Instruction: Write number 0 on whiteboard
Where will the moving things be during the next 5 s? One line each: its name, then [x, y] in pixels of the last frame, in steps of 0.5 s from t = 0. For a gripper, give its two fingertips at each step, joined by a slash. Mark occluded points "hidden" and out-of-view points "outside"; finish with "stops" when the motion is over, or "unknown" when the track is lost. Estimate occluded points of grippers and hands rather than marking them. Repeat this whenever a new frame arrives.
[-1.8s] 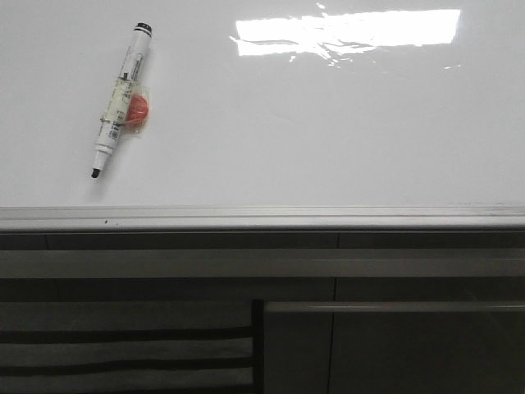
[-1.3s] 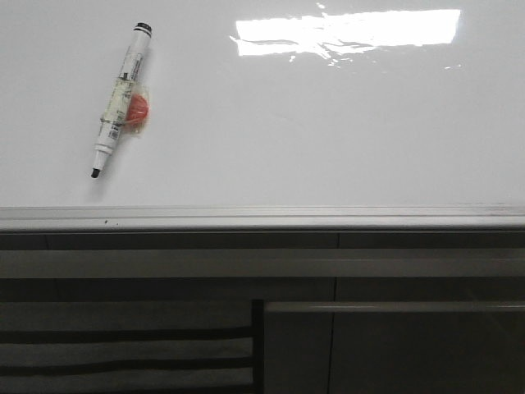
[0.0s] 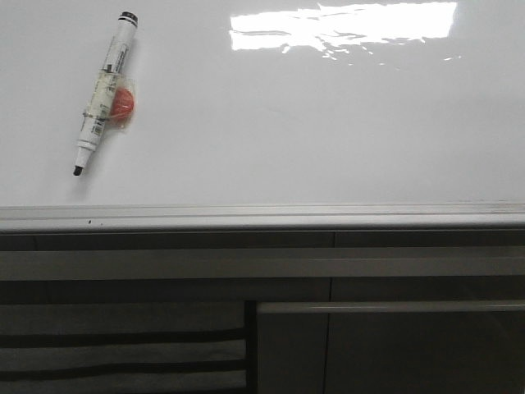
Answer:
white marker with taped red magnet: [106, 94] [112, 94] [110, 94] [110, 94] [110, 94] [110, 94] [110, 94] [110, 94] [110, 94] [120, 94] [127, 92]
left gripper: outside outside outside outside outside outside outside [115, 121]/[88, 80] [119, 128]/[94, 87] [145, 123]/[125, 85] [138, 127]/[134, 90]

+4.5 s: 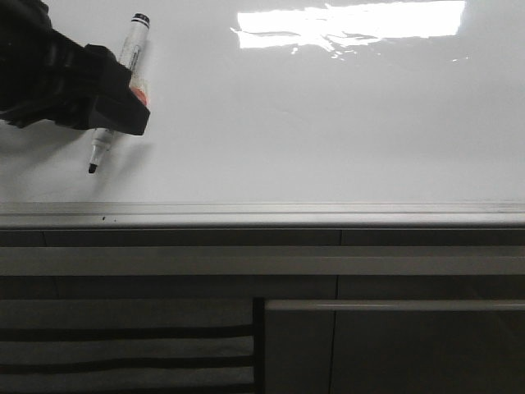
white marker with taped red magnet: [120, 94] [127, 92] [133, 69] [139, 32] [143, 2] [138, 5] [134, 8] [133, 8] [128, 13] [121, 19] [121, 21]
left gripper: [145, 123]/[125, 85] [138, 127]/[134, 90] [139, 103]/[136, 69] [145, 61]/[133, 32] [149, 29]/[130, 3] [142, 41]/[123, 8] [135, 52]/[116, 14] [134, 54]/[115, 15] [126, 66]/[102, 17] [116, 81]/[86, 20] [116, 84]/[85, 21]

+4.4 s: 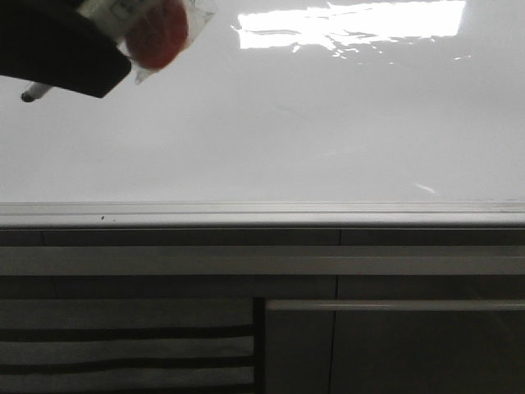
white marker with taped red magnet: [121, 18] [121, 21] [120, 24] [118, 34] [117, 41] [116, 46] [123, 52] [196, 57] [413, 7] hidden hidden
left gripper: [116, 80]/[86, 20] [116, 83]/[85, 21] [116, 86]/[85, 22] [110, 100]/[83, 28] [106, 110]/[80, 32] [103, 114]/[79, 35] [103, 121]/[84, 35] [99, 139]/[103, 23] outside outside outside
right gripper: outside outside outside [169, 7]/[207, 5] [173, 7]/[207, 5] [182, 9]/[210, 7] [189, 14]/[218, 14] [208, 23]/[240, 28] outside outside outside

